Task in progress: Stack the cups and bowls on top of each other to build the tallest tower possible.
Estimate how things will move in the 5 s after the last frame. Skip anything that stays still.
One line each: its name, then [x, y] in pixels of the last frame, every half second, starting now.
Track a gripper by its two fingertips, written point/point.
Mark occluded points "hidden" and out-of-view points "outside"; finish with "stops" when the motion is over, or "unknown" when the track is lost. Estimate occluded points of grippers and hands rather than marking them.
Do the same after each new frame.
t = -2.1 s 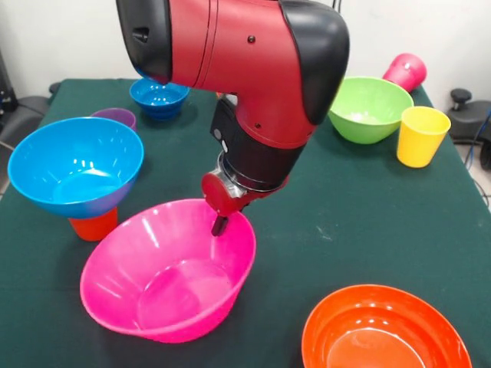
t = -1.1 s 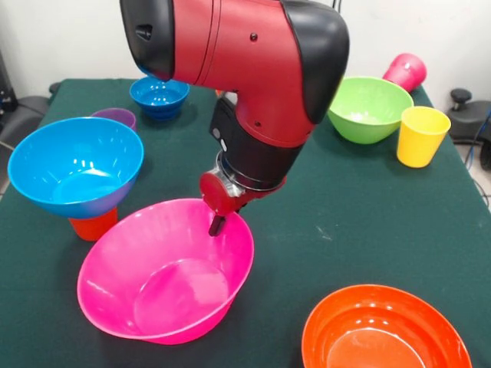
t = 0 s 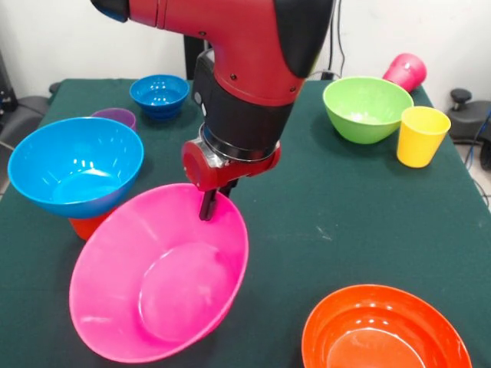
large pink bowl: [160, 273] [158, 262] [162, 243] [159, 225] [152, 220] [144, 206] [137, 202] [130, 200] [133, 196] [139, 193] [142, 188]
gripper: [216, 218]/[216, 218] [217, 207]/[217, 207] [221, 188]/[221, 188] [219, 171]/[219, 171] [217, 165]/[217, 165] [212, 151]/[212, 151] [212, 145]/[212, 145] [206, 142]/[206, 142] [208, 140]/[208, 140] [211, 139]/[211, 139] [215, 134]/[215, 134]

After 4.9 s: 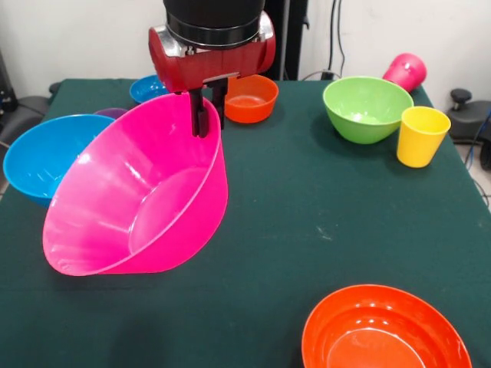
large pink bowl: [140, 189] [150, 187] [147, 163] [123, 153] [116, 149] [119, 150] [117, 146] [106, 136] [93, 129] [91, 129] [86, 126]
gripper: [213, 135]/[213, 135] [222, 133]/[222, 133] [220, 112]/[220, 112] [193, 100]/[193, 100] [188, 98]/[188, 98] [191, 98]/[191, 98] [192, 96]/[192, 96] [183, 83]/[183, 83] [164, 73]/[164, 73] stops

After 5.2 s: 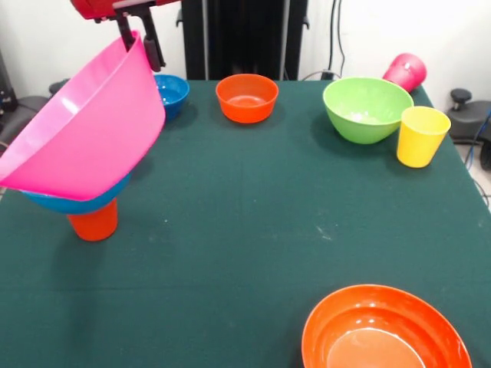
large pink bowl: [84, 125] [64, 116] [52, 112] [50, 119] [51, 127] [42, 127] [30, 122] [24, 115] [21, 113] stops
gripper: [155, 72]/[155, 72] [133, 63]/[133, 63] [120, 63]/[120, 63] [117, 69]/[117, 69] [121, 80]/[121, 80] [111, 80]/[111, 80] [101, 77]/[101, 77] [96, 70]/[96, 70] stops

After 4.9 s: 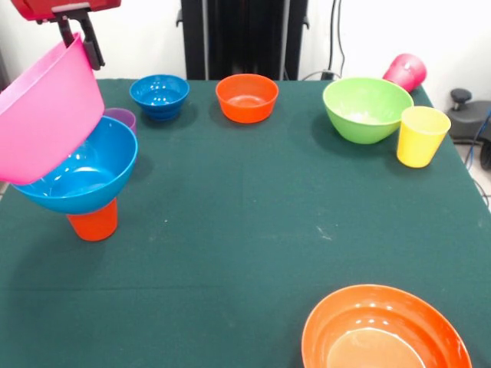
large pink bowl: [20, 115] [18, 112] [14, 107] [12, 106] [7, 107] [3, 108] [10, 110] [22, 112] [34, 115] [33, 117] [17, 124]
gripper: [94, 70]/[94, 70] [92, 68]/[92, 68] [87, 60]/[87, 60] [87, 60]/[87, 60] [82, 61]/[82, 61] [81, 64]/[81, 64] [90, 67]/[90, 67] [115, 71]/[115, 71] [116, 72]/[116, 72] [115, 73]/[115, 73] [97, 81]/[97, 81]

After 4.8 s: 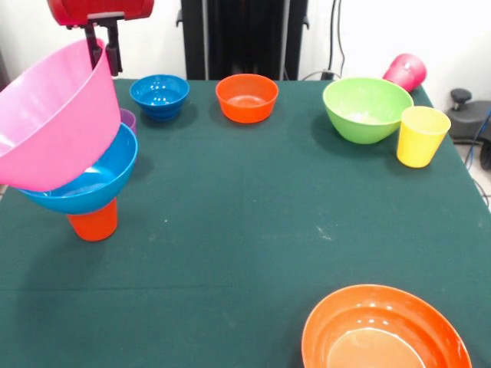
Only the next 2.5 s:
large pink bowl: [31, 119] [2, 129] [4, 119] [4, 139] [6, 166] [8, 192]
large light blue bowl: [71, 163] [58, 169] [29, 222] [6, 303] [14, 307] [13, 306]
orange cup: [91, 211] [87, 212] [77, 221] [58, 244] [46, 235] [46, 234]
gripper: [112, 76]/[112, 76] [78, 84]/[78, 84] [26, 96]/[26, 96] [17, 115]/[17, 115] [25, 151]/[25, 151] [67, 168]/[67, 168]

